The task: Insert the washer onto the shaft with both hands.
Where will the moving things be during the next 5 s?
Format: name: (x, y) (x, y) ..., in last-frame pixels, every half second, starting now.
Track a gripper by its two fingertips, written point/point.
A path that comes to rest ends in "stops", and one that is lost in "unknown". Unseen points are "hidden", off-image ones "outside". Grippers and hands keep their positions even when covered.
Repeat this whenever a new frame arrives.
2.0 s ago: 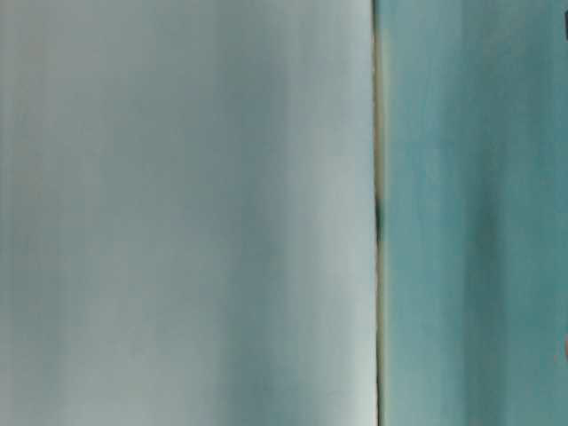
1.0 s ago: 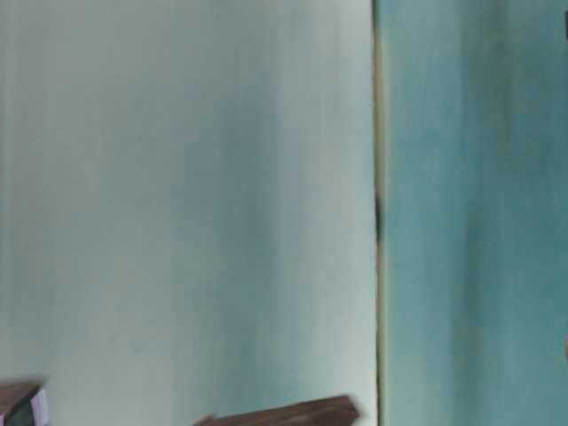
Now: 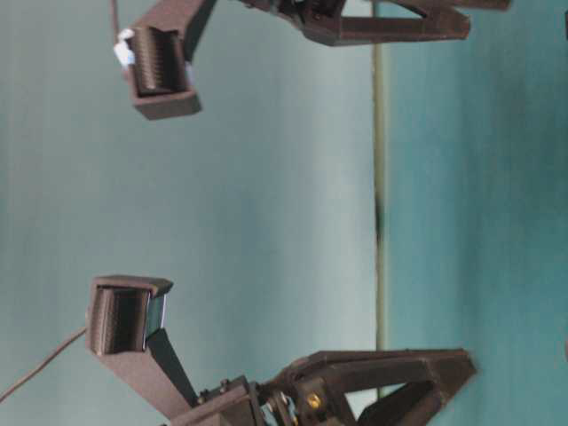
left gripper: (475, 369)/(468, 355) (541, 377)/(506, 357) (566, 376)/(530, 354) (566, 370)/(544, 347) (566, 364)/(559, 340) (566, 370)/(564, 347) (566, 367)/(561, 343) (566, 366)/(562, 344) (566, 364)/(564, 346) (566, 361)/(566, 348) (566, 359)/(566, 349)
right gripper: (509, 1)/(469, 28) (551, 0)/(501, 36) (566, 1)/(525, 41) (566, 3)/(541, 44) (566, 4)/(558, 47) (566, 2)/(560, 44) (566, 0)/(562, 42) (566, 2)/(564, 41) (566, 8)/(566, 39) (566, 14)/(566, 37) (566, 19)/(566, 35)

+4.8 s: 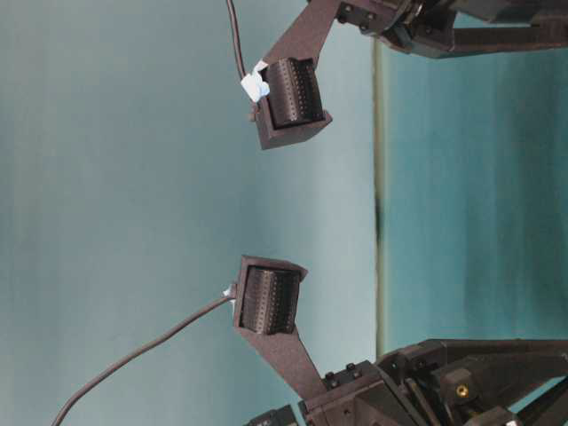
threaded metal shaft: hidden hidden hidden hidden (520, 64) (410, 75) (390, 73) (406, 89) (423, 110) (428, 131) (427, 135)
silver ring washer: hidden hidden hidden hidden (487, 340) (344, 332) (320, 323) (334, 293) (354, 253) (367, 216) (383, 200)
left gripper: (566, 359)/(566, 349) (566, 359)/(566, 349) (566, 359)/(566, 349) (551, 354)/(546, 343) (497, 346)/(485, 336) (353, 343)/(343, 336) (322, 333)/(314, 326) (337, 302)/(329, 296) (357, 261)/(349, 255) (371, 222)/(363, 217) (385, 206)/(377, 201)
right gripper: (566, 18)/(566, 35) (566, 21)/(566, 34) (566, 24)/(566, 33) (566, 30)/(560, 38) (539, 41)/(526, 49) (436, 53)/(423, 58) (418, 53)/(405, 58) (435, 71)/(421, 75) (452, 94)/(437, 97) (457, 116)/(442, 119) (457, 120)/(442, 122)

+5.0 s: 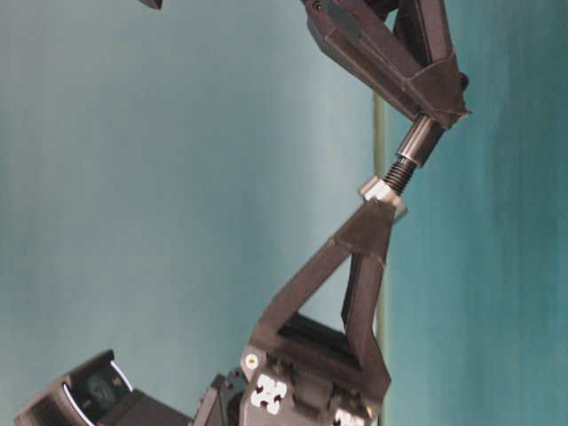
threaded metal shaft: (427, 135) (423, 135) (423, 137) (421, 141) (423, 143) (436, 143) (446, 155) (442, 162) (426, 162) (429, 161) (433, 159)
silver ring washer: (383, 199) (398, 176) (406, 161) (413, 151) (419, 146) (431, 145) (444, 157) (442, 165) (426, 164) (428, 163) (432, 161)
left gripper: (386, 205)/(378, 201) (401, 180)/(393, 177) (411, 165)/(403, 162) (419, 155)/(411, 151) (426, 148)/(418, 144) (432, 141)/(423, 137) (435, 141)/(424, 137) (390, 151)/(378, 145) (318, 232)/(306, 219) (319, 347)/(306, 330) (310, 385)/(298, 372)
right gripper: (457, 120)/(442, 122) (452, 123)/(437, 125) (451, 127)/(436, 130) (448, 130)/(433, 133) (452, 132)/(437, 133) (464, 132)/(447, 134) (467, 138)/(450, 140) (461, 142)/(443, 144) (448, 143)/(430, 144) (450, 141)/(431, 143) (453, 140)/(435, 142)

